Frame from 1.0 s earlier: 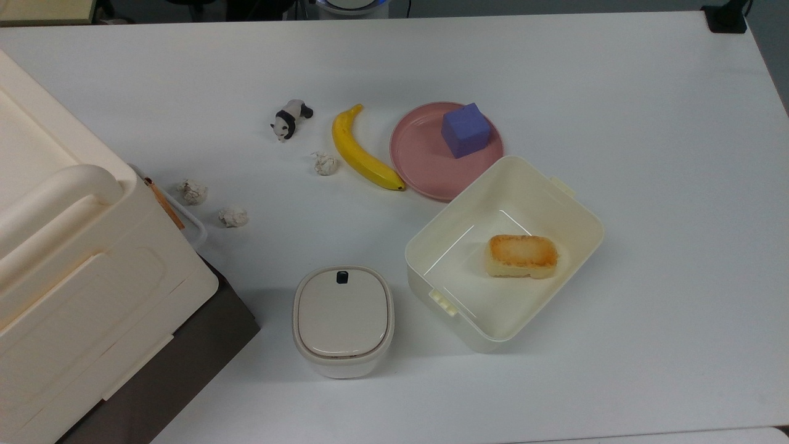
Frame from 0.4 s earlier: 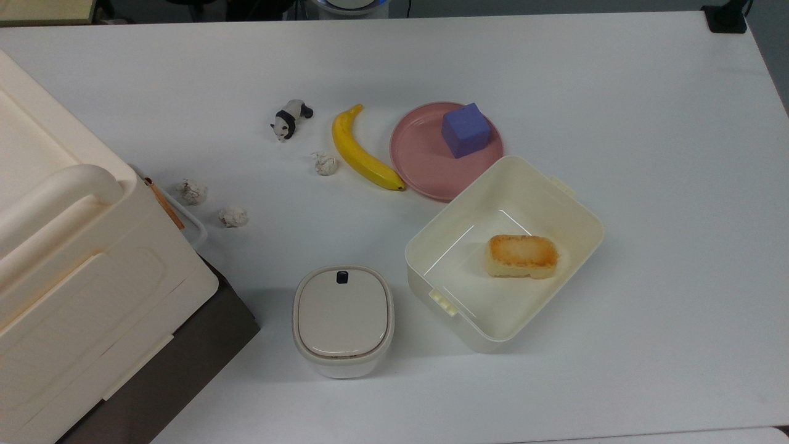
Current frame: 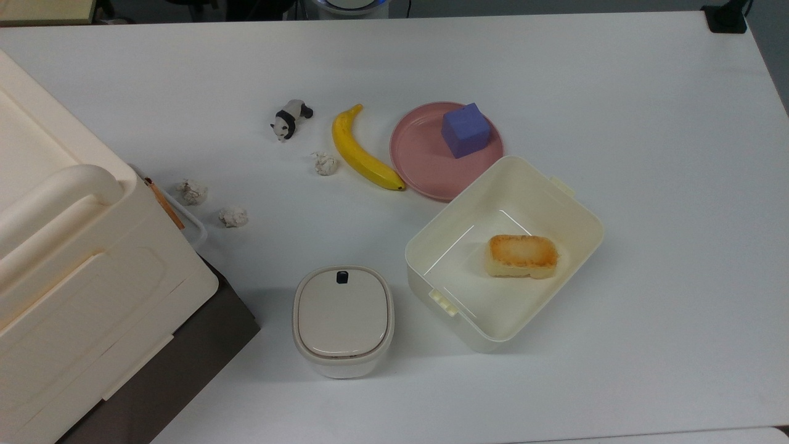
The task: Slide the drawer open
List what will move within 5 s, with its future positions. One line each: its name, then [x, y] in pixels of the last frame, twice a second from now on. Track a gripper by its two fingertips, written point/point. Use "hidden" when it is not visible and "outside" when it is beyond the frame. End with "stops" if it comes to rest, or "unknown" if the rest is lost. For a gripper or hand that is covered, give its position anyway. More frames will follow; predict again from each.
brown wooden drawer with white handle: [84, 274] [84, 274] [84, 274] [84, 274] [84, 274] [84, 274] [84, 274] [84, 274] [91, 268] [106, 256] [132, 232]
gripper: [217, 2]/outside [205, 13]/outside [188, 55]/[242, 22] [166, 138]/[220, 109] [155, 149]/[210, 121] [135, 176]/[190, 150] [137, 187]/[191, 161] [145, 192]/[197, 165] [161, 192]/[212, 164] [182, 186]/[231, 155] [217, 163]/[261, 128]

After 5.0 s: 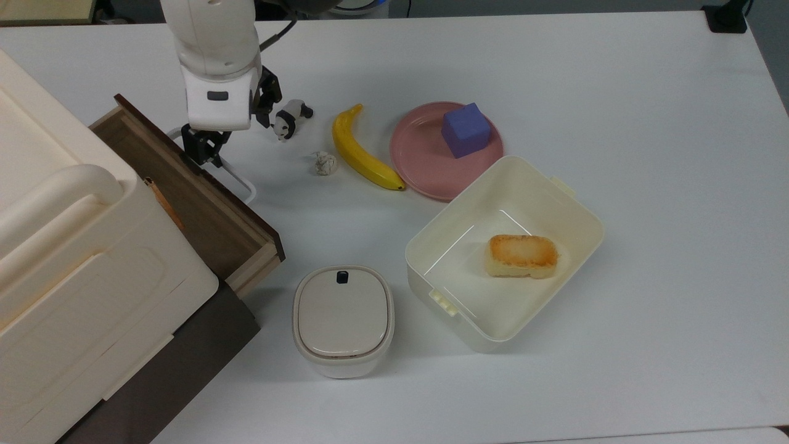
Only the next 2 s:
gripper: [218, 163]/[262, 127] [221, 155]/[271, 125] [205, 50]/[272, 37] outside outside

